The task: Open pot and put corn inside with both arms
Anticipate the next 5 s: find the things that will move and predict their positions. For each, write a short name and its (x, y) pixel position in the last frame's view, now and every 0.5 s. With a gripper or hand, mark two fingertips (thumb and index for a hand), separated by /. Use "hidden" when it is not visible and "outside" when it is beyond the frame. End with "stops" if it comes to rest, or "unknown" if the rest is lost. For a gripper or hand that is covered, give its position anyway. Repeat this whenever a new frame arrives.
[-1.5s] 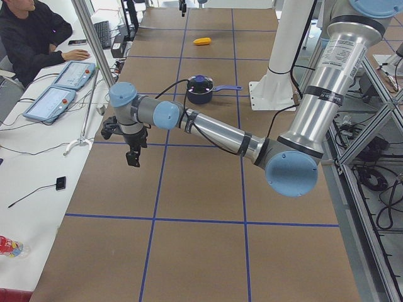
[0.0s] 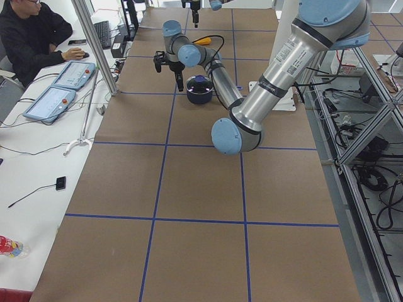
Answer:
hand on the right: (79, 50)/(85, 52) (76, 45)/(82, 48) (73, 41)/(78, 44) stops
robot's left gripper: (181, 91)/(179, 79) (193, 76)/(191, 65) (201, 75)/(199, 65) (201, 78)/(200, 68) (200, 80)/(200, 70) (201, 82)/(201, 71) stops
robot's right gripper: (197, 29)/(195, 24) (199, 32)/(198, 28) (201, 37)/(199, 31) (202, 39)/(201, 33) (203, 40)/(201, 34) (204, 41)/(202, 35) (204, 41)/(202, 36) (205, 42)/(203, 37) (205, 45)/(202, 39) stops

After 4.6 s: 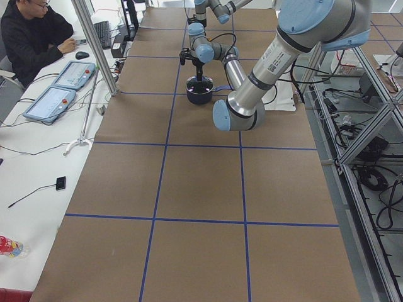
glass lid with blue knob: (200, 84) (200, 84) (200, 84) (200, 84) (200, 84) (200, 84) (195, 83) (189, 82) (183, 81) (177, 84) (171, 88)
robot's left gripper: (200, 84)/(200, 74) (200, 84)/(201, 74) (200, 84)/(201, 73) (200, 84)/(201, 73) (200, 83)/(200, 75) (200, 85)/(200, 76) (200, 85)/(200, 77) (198, 81)/(198, 73) (187, 80)/(188, 72) (173, 84)/(175, 76) (166, 89)/(169, 80)
robot's right gripper: (204, 44)/(203, 41) (205, 44)/(203, 41) (204, 44)/(203, 42) (203, 42)/(202, 40) (200, 40)/(199, 38) (198, 39)/(197, 37) (195, 38)/(194, 36) (191, 38)/(190, 36) (189, 44)/(187, 42) (192, 54)/(190, 52) (194, 67)/(191, 65)

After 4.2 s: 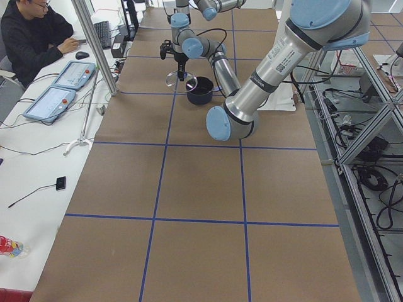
glass lid with blue knob: (181, 81) (175, 85) (169, 89) (164, 93) (163, 93) (163, 93) (162, 93) (162, 93) (162, 93) (162, 104) (163, 122)
yellow corn cob: hidden hidden hidden (194, 77) (197, 81) (199, 87) (200, 93) (200, 93) (200, 93) hidden hidden
robot's left gripper: (182, 81)/(183, 73) (170, 85)/(172, 77) (165, 90)/(168, 82) (164, 92)/(167, 84) (164, 93)/(166, 84) (163, 92)/(165, 84) (163, 92)/(165, 83) (164, 91)/(166, 82) (163, 91)/(166, 83) (159, 101)/(163, 92) (160, 121)/(164, 112)
robot's right gripper: (189, 47)/(188, 45) (193, 58)/(191, 56) (194, 71)/(191, 69) (198, 80)/(195, 77) (201, 83)/(198, 80) (203, 84)/(198, 79) (201, 81)/(194, 74) (194, 72)/(188, 67) (188, 64)/(183, 59) (185, 55)/(180, 50) (184, 51)/(179, 46)

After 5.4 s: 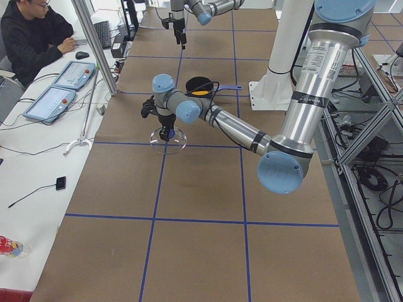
glass lid with blue knob: (168, 140) (175, 151) (179, 161) (178, 168) (180, 168) (181, 169) (182, 170) (182, 170) (182, 170) (182, 170) hidden
robot's left gripper: (167, 140)/(171, 130) (176, 155)/(180, 145) (178, 162)/(182, 151) (177, 169)/(181, 158) (179, 170)/(183, 159) (180, 168)/(183, 157) (180, 169)/(184, 156) (178, 163)/(183, 147) (162, 166)/(168, 149) (151, 190)/(160, 170) (151, 216)/(161, 194)
robot's right gripper: (184, 50)/(179, 45) (185, 50)/(180, 45) (187, 49)/(182, 44) (187, 49)/(182, 44) (187, 49)/(182, 44) (187, 49)/(182, 44) (187, 50)/(182, 45) (183, 45)/(179, 40) (174, 36)/(171, 29) (175, 21)/(174, 14) (186, 12)/(186, 5)

